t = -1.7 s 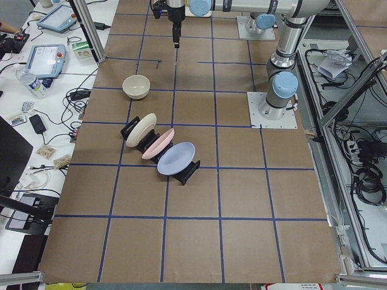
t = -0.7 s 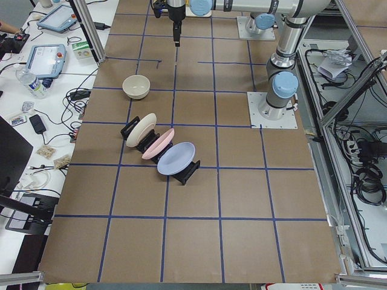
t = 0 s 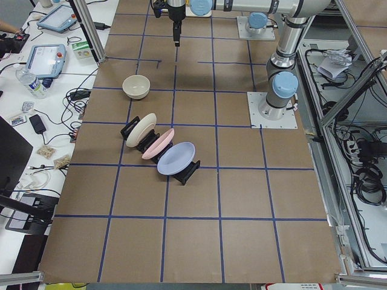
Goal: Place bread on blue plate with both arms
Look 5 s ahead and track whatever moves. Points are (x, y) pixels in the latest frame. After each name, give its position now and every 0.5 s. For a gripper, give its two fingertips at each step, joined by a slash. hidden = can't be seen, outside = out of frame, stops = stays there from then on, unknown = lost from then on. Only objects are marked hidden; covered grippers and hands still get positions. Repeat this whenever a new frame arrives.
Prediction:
robot's left gripper: (178, 47)/(179, 35) (178, 47)/(179, 35) (178, 47)/(179, 35) (178, 47)/(179, 35) (178, 47)/(179, 35) (178, 47)/(179, 35) (178, 47)/(179, 35) (177, 47)/(179, 35) (172, 59)/(171, 47) (175, 99)/(168, 84) (181, 143)/(169, 128)
robot's right gripper: outside outside outside outside (194, 4)/outside (194, 7)/(194, 1) (195, 7)/(195, 3) (196, 1)/(196, 0) outside stops

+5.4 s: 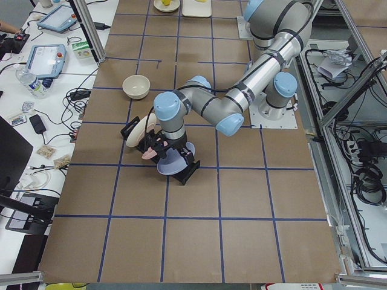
blue plate: (176, 158) (176, 158) (176, 157) (178, 154) (190, 142) (202, 129) (203, 111) (191, 87) (179, 63) (173, 56) (173, 58)
yellow ridged bread: (199, 0) (198, 0) (197, 1) (197, 1) (197, 1) (197, 1) (196, 1) (195, 1) (194, 1) (192, 2) (189, 9)
robot's left gripper: (188, 163)/(176, 149) (190, 170)/(179, 158) (186, 168)/(183, 164) (185, 165)/(185, 165) (193, 165)/(193, 165) (210, 155)/(210, 155) (219, 114)/(219, 114) (193, 76)/(193, 76) (177, 65)/(177, 65) (173, 68)/(173, 68) (174, 68)/(174, 68)
robot's right gripper: (194, 1)/outside (194, 5)/(195, 4) (195, 6)/(195, 5) (195, 6)/(195, 5) (195, 6)/(195, 5) (195, 6)/(195, 5) (195, 7)/(195, 6) (193, 6)/(194, 5) (192, 6)/(192, 5) (190, 6)/(191, 5) (188, 12)/(188, 10)

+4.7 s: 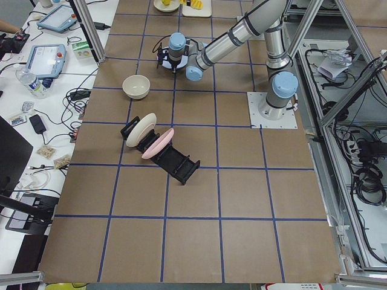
yellow ridged bread: (191, 2) (187, 15) (181, 30) (175, 45) (175, 51) (175, 55) (175, 59) stops
robot's left gripper: (173, 69)/(173, 69) (174, 68)/(174, 66) (173, 65)/(174, 52) (177, 46)/(179, 35) stops
robot's right gripper: (190, 7)/(190, 6) (185, 19)/(186, 18) (180, 35)/(180, 33) (174, 50)/(174, 49) (175, 56)/(175, 55) (176, 60)/(176, 58) (175, 62)/(176, 54) (173, 51)/(174, 43) (176, 24)/(178, 16) (186, 5)/outside outside

